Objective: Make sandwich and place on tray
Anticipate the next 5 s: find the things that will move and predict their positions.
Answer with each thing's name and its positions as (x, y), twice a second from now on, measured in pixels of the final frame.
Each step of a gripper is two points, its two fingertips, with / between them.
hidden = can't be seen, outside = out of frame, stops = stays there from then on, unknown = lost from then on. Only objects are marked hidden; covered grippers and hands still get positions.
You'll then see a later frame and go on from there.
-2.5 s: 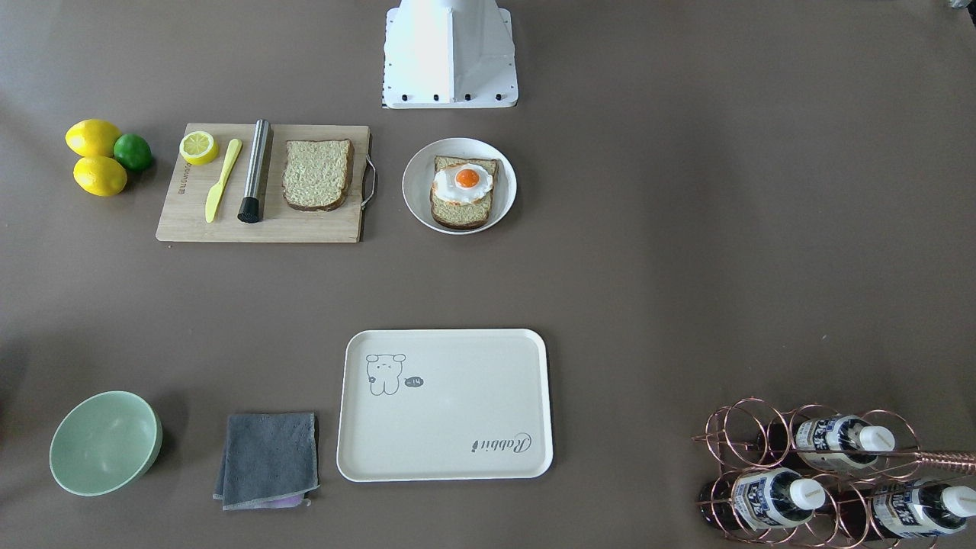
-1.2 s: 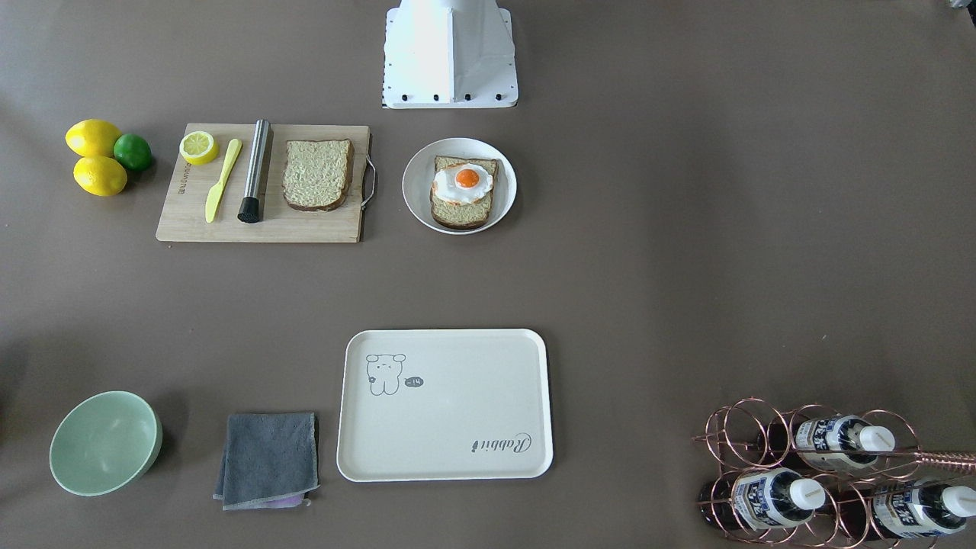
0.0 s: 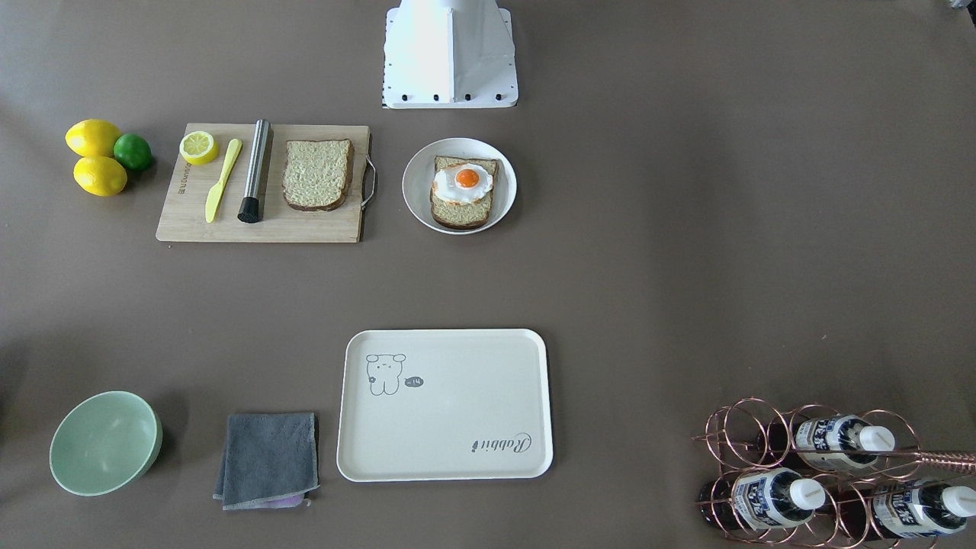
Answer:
robot's right gripper: outside outside outside outside outside outside outside outside (79, 237)/(18, 248) (219, 205)/(161, 215) (286, 181)/(233, 192)

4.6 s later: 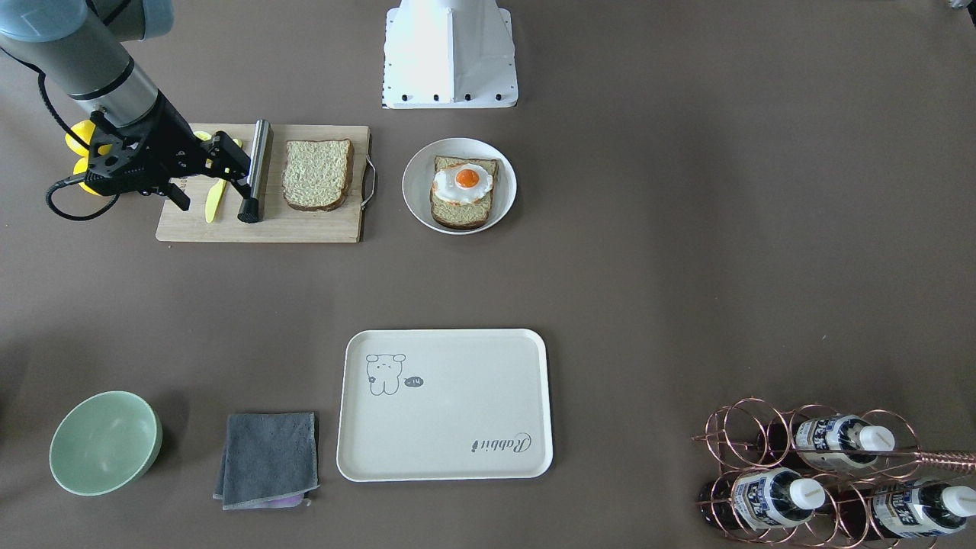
plain bread slice: (317, 174) (317, 174) (317, 174) (317, 174) (317, 174) (317, 173) (317, 172) (317, 175) (316, 178) (357, 178) (412, 177)
robot's right gripper: (248, 195)/(192, 206) (298, 177)/(246, 187) (320, 169)/(274, 177) (310, 163)/(273, 172) (317, 160)/(280, 168) (317, 163)/(280, 171) (311, 167)/(291, 171) (303, 170)/(298, 171) (299, 170)/(293, 172) (343, 171)/(338, 172) (409, 164)/(403, 165)

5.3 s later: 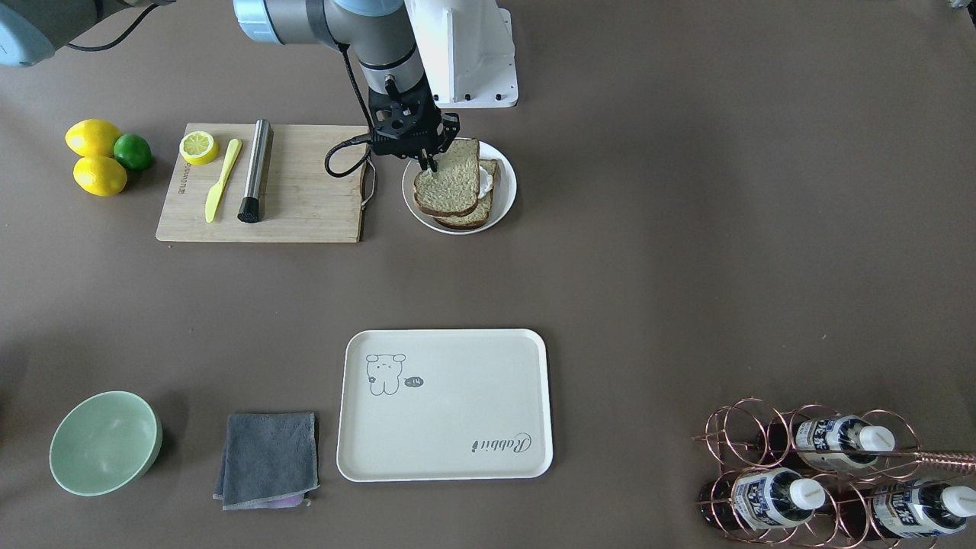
plain bread slice: (447, 177) (455, 184) (461, 187) (461, 185) stops
robot's left gripper: outside outside outside outside outside outside outside outside outside/(965, 228) (798, 249)/(735, 229) (638, 247)/(579, 224)
robot's right gripper: (433, 170)/(428, 170) (446, 182)/(440, 183) (445, 178)/(439, 179) (444, 174)/(439, 174) (449, 174)/(444, 175) (451, 174)/(441, 176) (465, 170)/(426, 175) (459, 174)/(407, 181) (424, 193)/(368, 194) (371, 222)/(311, 220) (329, 237)/(267, 235)

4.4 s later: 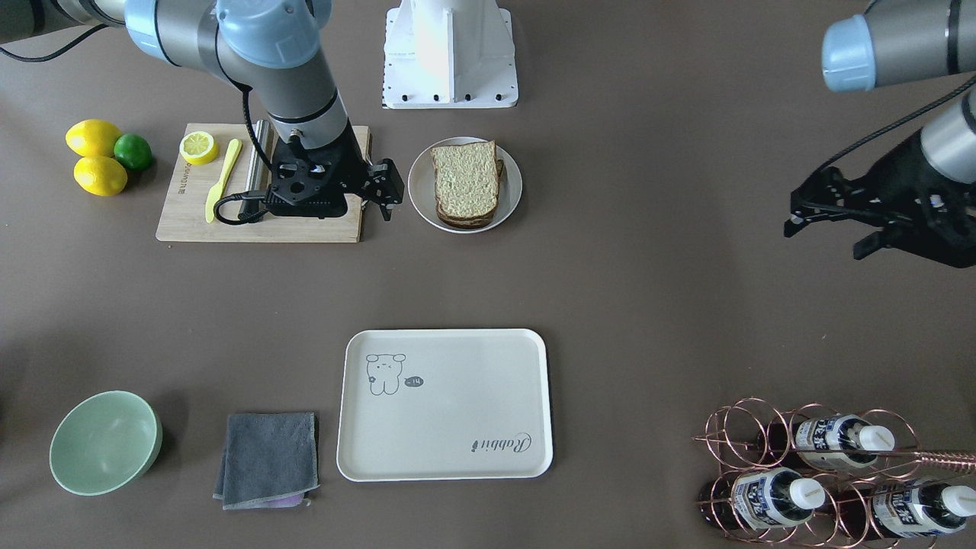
robot's left gripper: (851, 250)/(786, 230) (666, 249)/(606, 227) (587, 237)/(530, 215) (559, 237)/(506, 206) (575, 262)/(521, 245) (552, 239)/(499, 228) (536, 212)/(486, 203) (552, 203)/(506, 191) (525, 192)/(497, 185) (519, 196)/(496, 190) (517, 199)/(501, 195)
robot's right gripper: (386, 216)/(326, 215) (335, 235)/(273, 232) (321, 243)/(258, 239) (304, 251)/(239, 246) (222, 258)/(155, 254) (56, 254)/outside outside outside outside stops

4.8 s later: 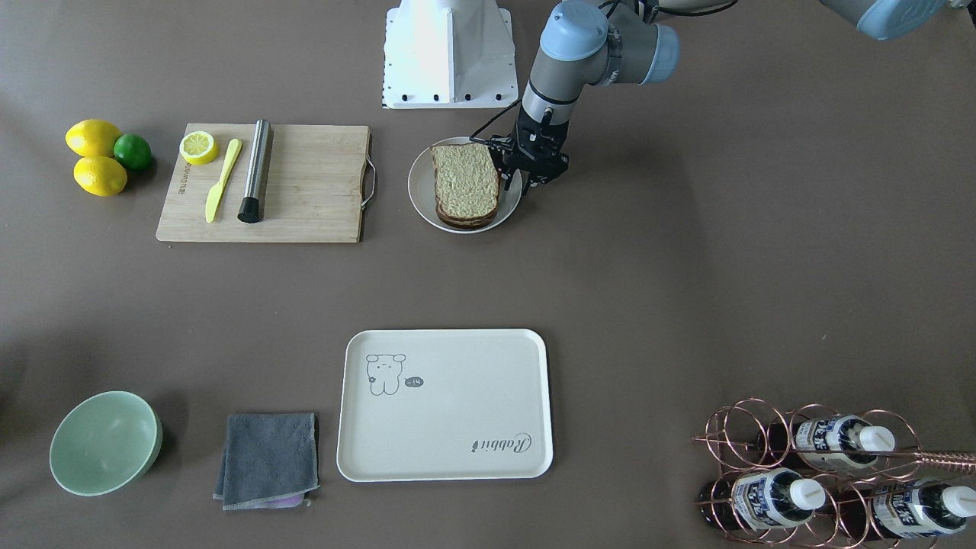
plain bread slice: (465, 180) (465, 181) (465, 181) (465, 182) (465, 184) (465, 186) (463, 185) (460, 185) (453, 185) (447, 186) (444, 212)
round white plate: (465, 185) (465, 185) (465, 185) (466, 185) (467, 187) (467, 189) (464, 188) (460, 188) (453, 188) (447, 189) (443, 214)
bread slice with fried egg: (470, 191) (470, 191) (470, 191) (470, 191) (470, 194) (469, 195) (466, 194) (461, 194) (455, 195) (449, 195) (446, 220)
robot's left gripper: (518, 198)/(498, 193) (517, 200)/(503, 197) (517, 200)/(504, 197) (510, 200)/(508, 200) (511, 203)/(509, 202) (515, 201)/(513, 200) (509, 201)/(507, 201) (504, 206)/(502, 206) (502, 206)/(500, 206) (497, 205)/(495, 204) (488, 216)/(486, 215)

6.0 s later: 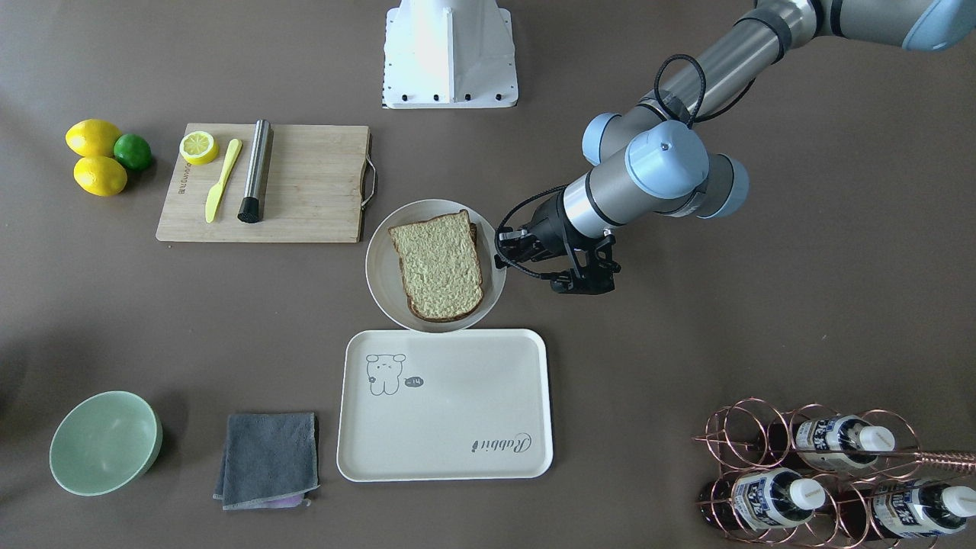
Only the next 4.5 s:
plain bread slice: (438, 265) (435, 303) (431, 342) (429, 378) (441, 396) stops
round white plate: (436, 265) (434, 304) (431, 344) (430, 381) (442, 401) stops
bread slice with fried egg: (441, 270) (438, 308) (435, 345) (434, 381) (445, 400) stops
robot's left gripper: (494, 267)/(492, 267) (501, 310)/(499, 310) (495, 340)/(493, 340) (492, 366)/(490, 366) (502, 382)/(500, 383) (503, 386)/(501, 386) (496, 380)/(494, 381) (500, 383)/(495, 384) (534, 375)/(488, 382) (609, 363)/(554, 367)

